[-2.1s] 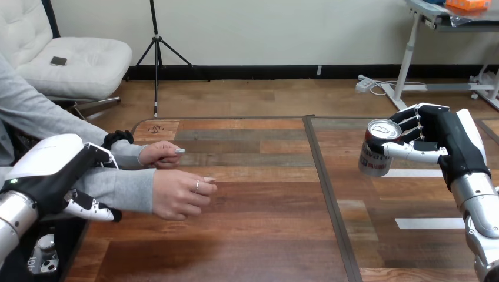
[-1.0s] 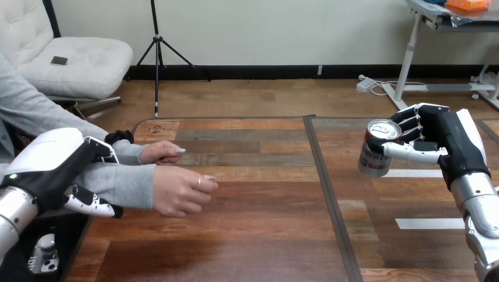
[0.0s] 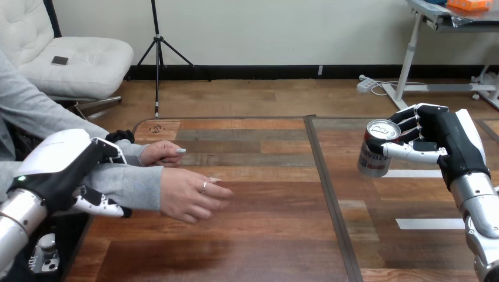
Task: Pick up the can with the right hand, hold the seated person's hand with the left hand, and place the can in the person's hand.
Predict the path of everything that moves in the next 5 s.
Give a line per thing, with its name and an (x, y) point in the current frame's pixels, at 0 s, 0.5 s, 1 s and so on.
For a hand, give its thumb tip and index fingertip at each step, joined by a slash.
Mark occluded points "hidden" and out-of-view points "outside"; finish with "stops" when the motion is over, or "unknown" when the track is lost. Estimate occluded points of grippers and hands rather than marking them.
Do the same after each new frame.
red and white can: (379, 148) (378, 148) (376, 146) (373, 144) (366, 144) (359, 145) (350, 147) (342, 149) (336, 151) (327, 152) (311, 155)
left robot hand: (130, 213)/(123, 166) (143, 210)/(133, 164) (152, 211)/(143, 165) (161, 210)/(151, 165) (170, 209)/(159, 165) (179, 206)/(168, 163) (187, 205)/(175, 162) (194, 204)/(183, 161) (200, 202)/(188, 160) (203, 202)/(191, 160) (204, 203)/(193, 160)
right robot hand: (367, 144)/(385, 123) (366, 144)/(384, 123) (365, 142)/(382, 121) (361, 141)/(378, 119) (356, 141)/(373, 118) (348, 142)/(365, 119) (340, 145)/(356, 121) (333, 148)/(348, 123) (327, 150)/(342, 124) (318, 152)/(332, 126) (302, 156)/(316, 128)
human hand on the right: (220, 180)/(232, 194) (228, 176)/(245, 191) (237, 178)/(255, 193) (246, 173)/(265, 191) (254, 167)/(275, 189) (262, 160)/(286, 186) (268, 155)/(295, 185) (274, 152)/(304, 185) (278, 148)/(311, 184) stops

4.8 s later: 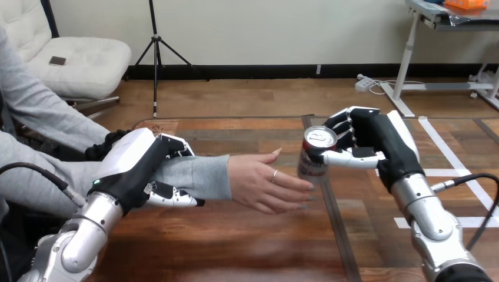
red and white can: (317, 154) (302, 155) (288, 157) (278, 156) (274, 153) (271, 152) (269, 151) (266, 148) (264, 144) stops
right robot hand: (308, 155)/(322, 128) (293, 157)/(306, 128) (278, 159)/(291, 128) (268, 159)/(280, 127) (264, 156)/(277, 124) (261, 155)/(273, 122) (259, 154)/(270, 121) (259, 150)/(267, 118) (260, 138)/(264, 114) (263, 124)/(264, 111) (270, 112)/(263, 110)
human hand on the right: (281, 148)/(313, 186) (278, 149)/(310, 183) (275, 149)/(307, 180) (272, 149)/(300, 174) (268, 146)/(294, 170) (264, 144)/(292, 168) (262, 142)/(290, 167) (259, 140)/(288, 164) (257, 138)/(287, 159) stops

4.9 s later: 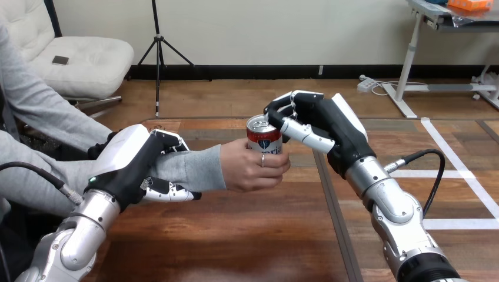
red and white can: (264, 143) (265, 144) (265, 145) (266, 146) (266, 146) (267, 146) (267, 147) (263, 157) (259, 160) (255, 164) (250, 167)
left robot hand: (200, 196)/(188, 156) (200, 196)/(188, 156) (200, 196)/(188, 156) (200, 196)/(188, 156) (201, 196)/(188, 156) (201, 196)/(188, 155) (199, 199)/(188, 156) (206, 201)/(194, 150) (214, 192)/(196, 137) (216, 185)/(194, 125) (211, 180)/(186, 119)
right robot hand: (268, 113)/(264, 111) (277, 107)/(263, 106) (285, 101)/(262, 102) (293, 95)/(261, 97) (301, 93)/(269, 94) (313, 88)/(281, 88) (333, 82)/(295, 78) (347, 72)/(307, 69) (353, 69)/(310, 64) (355, 72)/(312, 66) (360, 81)/(314, 71)
human hand on the right: (257, 139)/(288, 157) (257, 139)/(289, 158) (257, 140)/(289, 159) (257, 141)/(289, 160) (258, 141)/(289, 160) (259, 141)/(290, 160) (258, 142)/(290, 161) (254, 152)/(285, 171) (249, 155)/(280, 174) (246, 159)/(276, 178) (242, 162)/(270, 181)

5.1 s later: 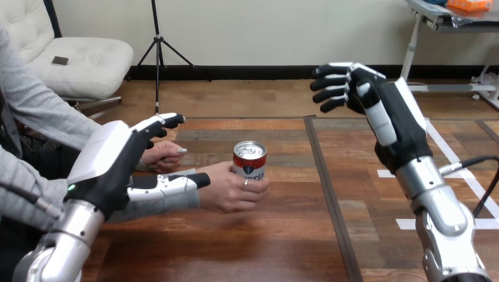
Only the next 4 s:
red and white can: (249, 167) (237, 171) (218, 178) (200, 184) (194, 185) stops
left robot hand: (210, 179)/(185, 118) (203, 171)/(177, 114) (198, 167)/(177, 106) (192, 166)/(176, 104) (186, 175)/(174, 122) (177, 172)/(169, 124) (171, 170)/(168, 118) (169, 174)/(167, 114) (166, 173)/(163, 109)
right robot hand: (361, 83)/(314, 72) (373, 99)/(319, 83) (379, 110)/(320, 93) (385, 121)/(321, 102) (389, 132)/(321, 110) (388, 144)/(321, 121) (384, 155)/(320, 129) (374, 169)/(314, 136) (369, 173)/(313, 135)
human hand on the right: (241, 162)/(269, 181) (228, 165)/(256, 184) (208, 173)/(237, 191) (190, 180)/(220, 196) (184, 181)/(216, 193) stops

